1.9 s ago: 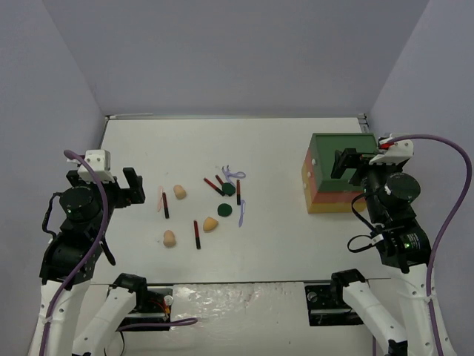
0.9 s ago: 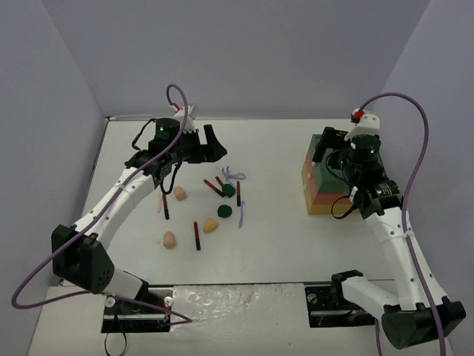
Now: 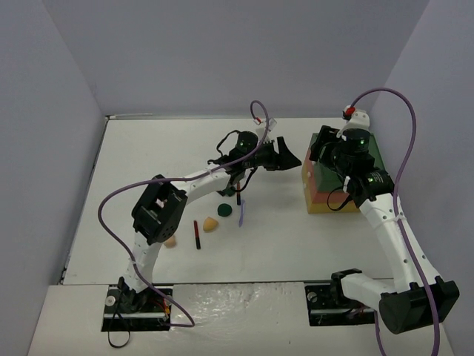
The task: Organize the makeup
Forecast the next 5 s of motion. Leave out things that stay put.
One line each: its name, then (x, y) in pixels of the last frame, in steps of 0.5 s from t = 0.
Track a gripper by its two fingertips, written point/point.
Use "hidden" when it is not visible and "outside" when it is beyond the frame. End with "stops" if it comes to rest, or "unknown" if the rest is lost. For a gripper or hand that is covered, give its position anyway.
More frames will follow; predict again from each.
green drawer: (344, 164) (344, 164) (344, 164) (344, 164) (345, 164) (343, 164) (331, 164) (318, 165) (313, 165) (307, 166) (306, 166)
robot's left gripper: (291, 164)/(301, 164) (308, 161)/(314, 163) (310, 163)/(315, 165) (312, 162)/(317, 164) (315, 163)/(317, 164) (316, 162)/(317, 163) (303, 162)/(305, 163) (283, 166)/(285, 167) (274, 169)/(277, 169) (241, 148)/(259, 152) (140, 158)/(172, 157)
robot's right gripper: (313, 146)/(332, 150) (316, 146)/(332, 150) (311, 151)/(326, 155) (307, 151)/(321, 155) (307, 151)/(320, 154) (307, 150)/(320, 154) (308, 150)/(321, 154) (308, 149)/(322, 154) (308, 149)/(323, 154) (309, 137)/(328, 139) (232, 180)/(247, 172)

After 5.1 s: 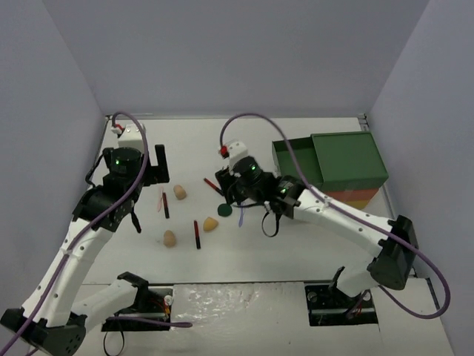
red lip gloss with black cap: hidden (238, 192) (238, 192) (238, 192) (238, 192) (238, 192) (238, 192) (238, 192) (238, 192) hidden (282, 133)
robot's left gripper: (131, 166)/(163, 164) (102, 187)/(135, 179) (99, 187)/(132, 178) (99, 187)/(132, 178) (111, 187)/(143, 180) (118, 187)/(149, 182) stops
robot's right gripper: (223, 190)/(238, 181) (194, 239)/(203, 233) (193, 240)/(198, 236) (194, 233)/(197, 231) (279, 140)/(283, 140) (300, 157)/(309, 157) (262, 151)/(278, 148) (231, 186)/(243, 183) (236, 193)/(244, 192) (237, 192)/(240, 192) (241, 167)/(245, 166)

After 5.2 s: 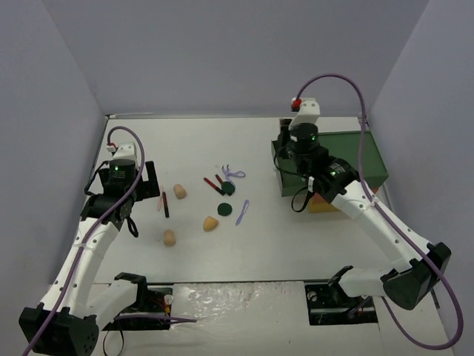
red lip gloss with black cap: (282, 133) (296, 171) (284, 174) stops
red lip gloss with black cap: (165, 205) (165, 205) (165, 205) (165, 205) (166, 205) (184, 186) (225, 162) (247, 158) hidden hidden (287, 173)
robot's left gripper: (122, 190)/(152, 185) (141, 200)/(168, 195) (151, 205)/(170, 199) (164, 211)/(173, 208) (167, 211)/(170, 211) (173, 194)/(176, 193) (230, 173)/(233, 174) (250, 170)/(252, 171) (232, 169)/(252, 174) (164, 171)/(195, 171) (123, 169)/(156, 167)
robot's right gripper: (278, 138)/(282, 138) (290, 157)/(309, 157) (297, 149)/(327, 148) (300, 153)/(331, 152) (299, 156)/(329, 154) (288, 158)/(315, 154) (248, 159)/(264, 152) (240, 155)/(247, 152) (263, 152)/(267, 151) (288, 156)/(297, 155) (244, 148)/(263, 138)

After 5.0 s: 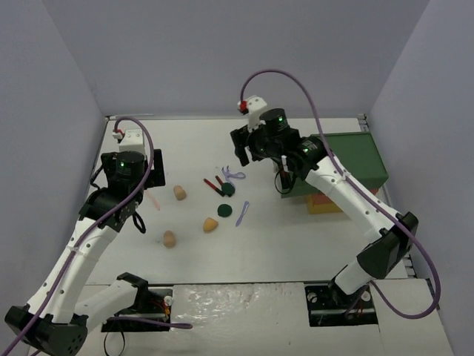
red lip gloss with black cap: (214, 187) hidden hidden hidden (222, 175) (224, 174) (223, 174) (239, 159) (278, 121) (290, 168) (290, 168)
red lip gloss with black cap: (223, 185) hidden hidden hidden hidden hidden (236, 182) stops
purple eyelash curler: (233, 175) hidden hidden hidden hidden hidden hidden hidden (246, 172) (246, 172) hidden
round dark green puff: (228, 188) (228, 188) (230, 188) (232, 188) (232, 188) (236, 188) (242, 189) stops
robot's left gripper: (123, 171)/(155, 168) (109, 176)/(142, 170) (111, 176)/(144, 171) (111, 176)/(144, 171) (113, 176)/(146, 171) (113, 176)/(146, 171) (114, 176)/(146, 171) (113, 177)/(145, 171) (114, 177)/(147, 172) stops
robot's right gripper: (237, 151)/(256, 140) (205, 191)/(214, 180) (206, 193)/(212, 186) (207, 189)/(214, 183) (218, 170)/(227, 168) (220, 173)/(228, 172) (220, 175)/(225, 174) (216, 174)/(219, 173) (290, 131)/(293, 131) (282, 147)/(300, 144) (227, 165)/(242, 161)

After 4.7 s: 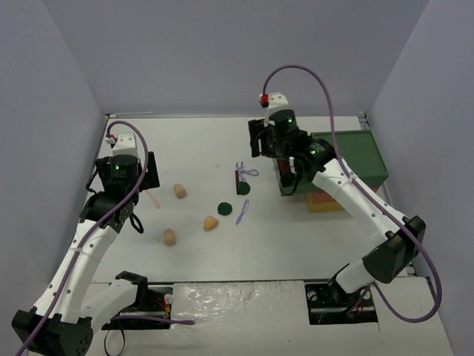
green drawer: (306, 166) (306, 166) (306, 166) (306, 166) (306, 166) (306, 166) (306, 166) (306, 166) (306, 166) (308, 166) (318, 164)
red lip gloss with black cap: (281, 175) hidden (281, 175) (281, 175) hidden hidden (281, 175) (281, 175) (281, 175) (283, 174) (292, 172)
red lip gloss with black cap: (284, 174) hidden (284, 174) (284, 174) hidden (284, 174) (284, 174) (284, 174) (284, 174) (285, 174) (294, 171)
red lip gloss with black cap: (287, 173) hidden (287, 173) (287, 173) hidden (287, 173) (287, 173) (287, 173) (287, 173) (288, 172) (297, 170)
red lip gloss with black cap: (290, 168) (290, 168) (290, 168) (290, 168) (290, 168) hidden (290, 168) (290, 168) (290, 168) (291, 168) (301, 167)
red lip gloss with black cap: (237, 182) (237, 182) (237, 182) (235, 183) (230, 174) hidden (301, 161) (299, 169) (297, 173) (298, 172) (305, 169)
robot's left gripper: (117, 177)/(149, 173) (117, 177)/(148, 173) (117, 178)/(148, 173) (117, 178)/(149, 173) (117, 178)/(149, 173) (122, 177)/(153, 174) (127, 177)/(158, 175) stops
robot's right gripper: (252, 145)/(270, 140) (225, 174)/(238, 171) (228, 182)/(239, 179) (230, 182)/(237, 180) (219, 181)/(222, 180) (274, 130)/(278, 129) (291, 155)/(306, 153) (271, 151)/(284, 149) (270, 158)/(277, 156) (277, 155)/(278, 155) (286, 151)/(288, 151)

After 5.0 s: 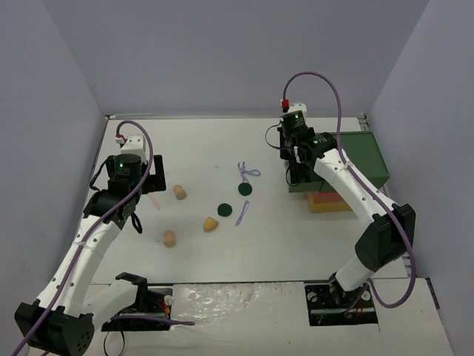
green drawer: (318, 164) (334, 162) (337, 162) (338, 162) (346, 162) stops
robot's left gripper: (128, 178)/(159, 176) (128, 178)/(159, 176) (128, 178)/(159, 176) (128, 178)/(159, 176) (128, 178)/(159, 176) (128, 179)/(159, 177) (128, 179)/(159, 177) (128, 179)/(158, 177) (128, 179)/(159, 177) (153, 173)/(181, 175) (164, 172)/(191, 176)
robot's right gripper: (286, 151)/(288, 151) (303, 149)/(304, 149) (284, 147)/(305, 146) (269, 158)/(296, 154) (285, 154)/(314, 154) (274, 157)/(303, 152) (280, 171)/(307, 165) (285, 174)/(311, 168) (286, 170)/(313, 165) (305, 139)/(333, 140) (304, 151)/(326, 151)

